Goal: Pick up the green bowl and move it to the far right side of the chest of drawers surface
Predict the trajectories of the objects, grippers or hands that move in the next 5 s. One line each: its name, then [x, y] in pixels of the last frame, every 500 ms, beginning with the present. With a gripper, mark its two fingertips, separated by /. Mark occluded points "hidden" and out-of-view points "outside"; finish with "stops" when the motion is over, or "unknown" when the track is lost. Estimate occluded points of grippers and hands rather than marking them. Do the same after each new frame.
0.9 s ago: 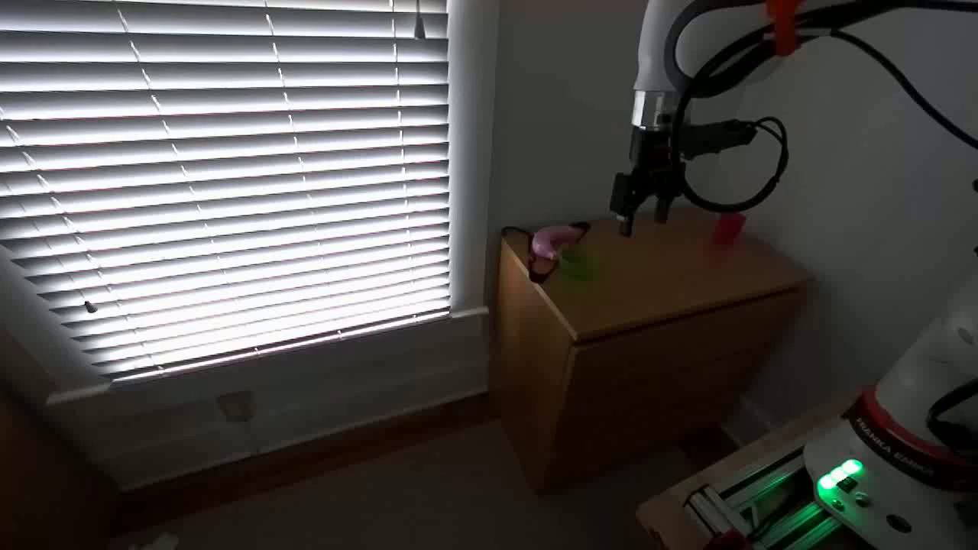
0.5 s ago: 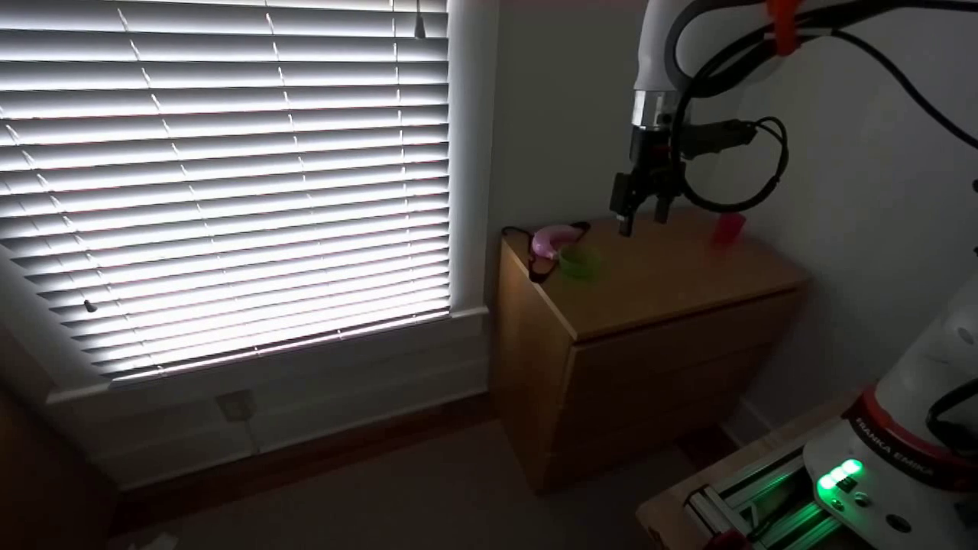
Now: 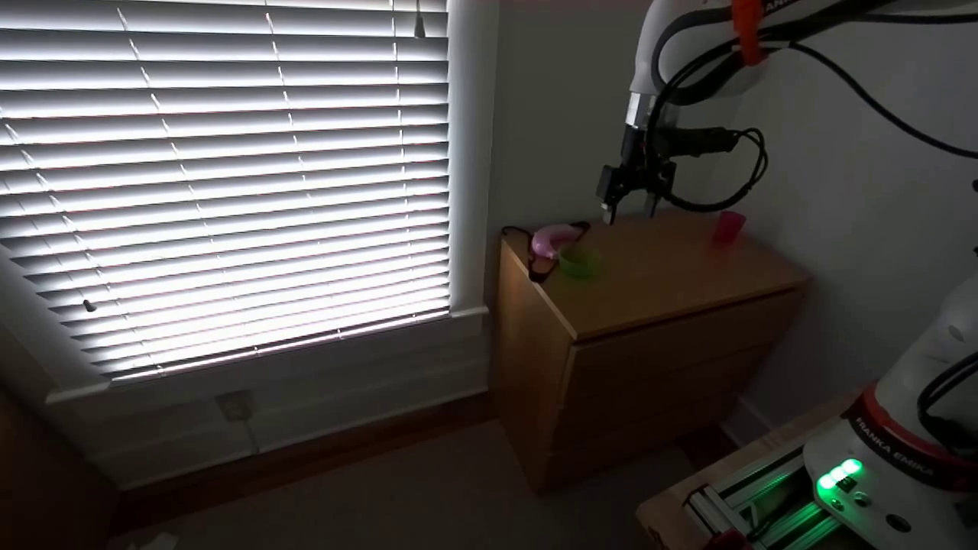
green bowl: [579, 261] [579, 261] [579, 261] [579, 261] [579, 261] [579, 261] [586, 260] [601, 257] [628, 222] [652, 204] [670, 207]
robot gripper: [608, 223]/[649, 215] [594, 229]/[634, 225] [591, 240]/[628, 238] [591, 250]/[627, 249] [590, 257]/[626, 258] [591, 263]/[617, 265] [602, 260]/[613, 262] [620, 252]/[625, 252] [645, 221]/[649, 221] [666, 207]/[670, 208] [683, 211]/[688, 213]

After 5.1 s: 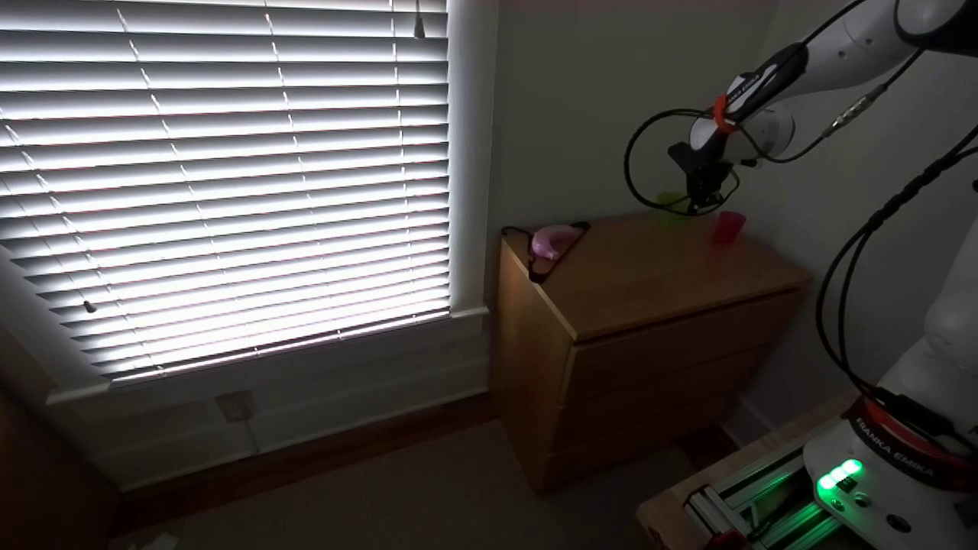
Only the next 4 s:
green bowl: [675, 208] [701, 225] [726, 242] [744, 247] [756, 243] [760, 248] stops
robot gripper: [688, 212]/[692, 214] [708, 226]/[713, 228] [728, 240]/[733, 242] [743, 246]/[748, 247] [755, 246]/[760, 247] [758, 248]/[764, 250] [762, 250]/[768, 253] [751, 206]/[768, 220] [737, 185]/[766, 200]

